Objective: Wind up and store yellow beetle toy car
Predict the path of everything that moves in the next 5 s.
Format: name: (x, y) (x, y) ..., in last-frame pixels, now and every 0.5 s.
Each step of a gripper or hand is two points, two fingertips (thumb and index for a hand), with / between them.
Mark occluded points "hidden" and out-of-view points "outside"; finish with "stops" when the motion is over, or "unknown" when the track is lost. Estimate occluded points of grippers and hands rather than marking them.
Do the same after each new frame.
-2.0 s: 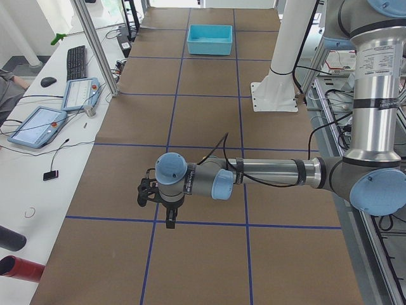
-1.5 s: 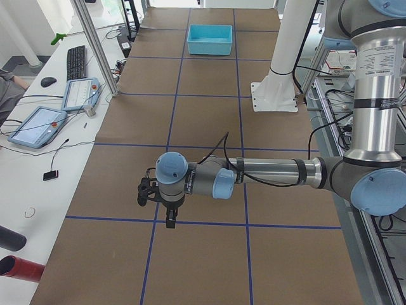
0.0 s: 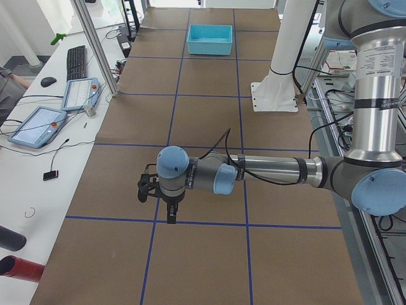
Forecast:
robot's left gripper: (172, 218)/(174, 195) (181, 180)/(189, 161) (193, 159)/(207, 146) (196, 157)/(214, 152) (200, 155)/(218, 153) (198, 159)/(216, 157) (196, 163)/(213, 161) (195, 163)/(212, 161) (197, 162)/(214, 160) (200, 161)/(216, 159) (195, 162)/(212, 161)

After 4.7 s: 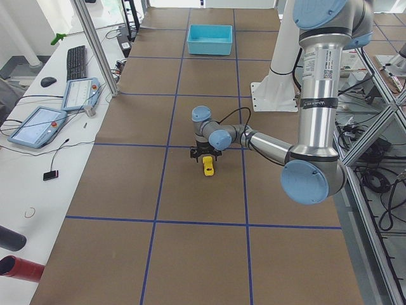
yellow beetle toy car: (208, 166) (208, 166) (208, 166) (208, 166) (209, 165) (210, 165) (212, 163) (215, 160) (214, 159) stops
robot's left gripper: (198, 162)/(215, 160) (194, 163)/(211, 161) (196, 162)/(213, 161) (200, 162)/(217, 160) (201, 164)/(218, 162) (205, 164)/(216, 163) (208, 161)/(217, 160) (212, 157)/(221, 156) (210, 156)/(219, 155) (208, 156)/(217, 155) (207, 155)/(216, 154)

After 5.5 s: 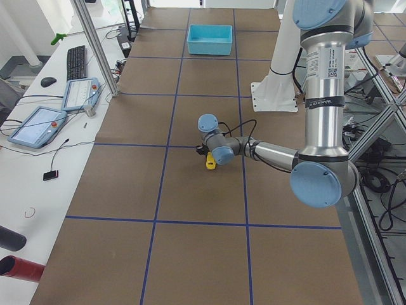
yellow beetle toy car: (211, 160) (211, 162) (210, 166) (209, 172) (208, 178) (207, 187) (206, 196) (207, 191) (209, 175) (213, 140) (218, 105)
robot's left gripper: (207, 156)/(216, 156) (207, 158)/(216, 158) (206, 161)/(215, 161) (205, 167)/(214, 166) (204, 174)/(214, 173) (204, 182)/(213, 181) (202, 191)/(212, 190) (201, 199)/(212, 198) (198, 201)/(217, 200) (197, 200)/(216, 198) (193, 194)/(212, 190)

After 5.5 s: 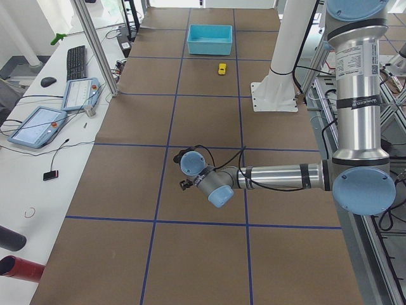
robot's left gripper: (189, 186)/(205, 176) (183, 192)/(195, 176) (173, 193)/(180, 174) (173, 197)/(174, 177) (180, 216)/(180, 195) (184, 221)/(182, 199) stops
robot's right gripper: (201, 8)/(204, 3) (202, 9)/(204, 4) (202, 14)/(202, 10) (206, 22)/(203, 19) (208, 29)/(203, 25) (214, 39)/(206, 35) (222, 50)/(212, 46) (229, 57)/(217, 54) (229, 64)/(217, 62) (228, 66)/(216, 63) (230, 68)/(219, 65)

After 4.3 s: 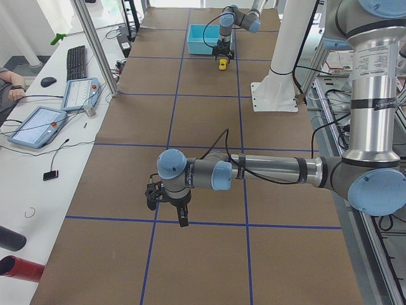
yellow beetle toy car: (223, 64) (223, 64) (223, 64) (222, 60) (221, 54) (220, 41) (216, 38) hidden hidden hidden hidden
robot's right gripper: (228, 66)/(216, 63) (230, 67)/(218, 65) (230, 68)/(218, 66) (225, 67)/(220, 66) (224, 56)/(218, 54) (223, 43)/(217, 42) (220, 40)/(214, 39) (212, 41)/(211, 41) (210, 37)/(209, 37) (213, 27)/(204, 24) (210, 11)/(204, 7)

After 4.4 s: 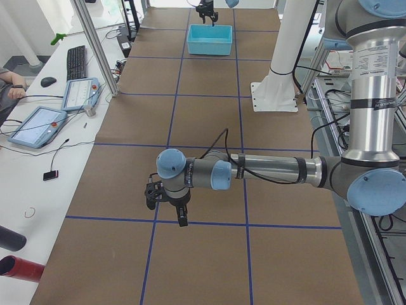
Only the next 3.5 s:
human hand: (9, 95)/(11, 98) outside outside outside outside outside (58, 45)/(64, 48) (52, 55)/(56, 57)
robot's right gripper: (212, 29)/(205, 27) (209, 13)/(203, 8) (211, 4)/(210, 0) (209, 2)/outside (208, 2)/outside (207, 3)/outside stops

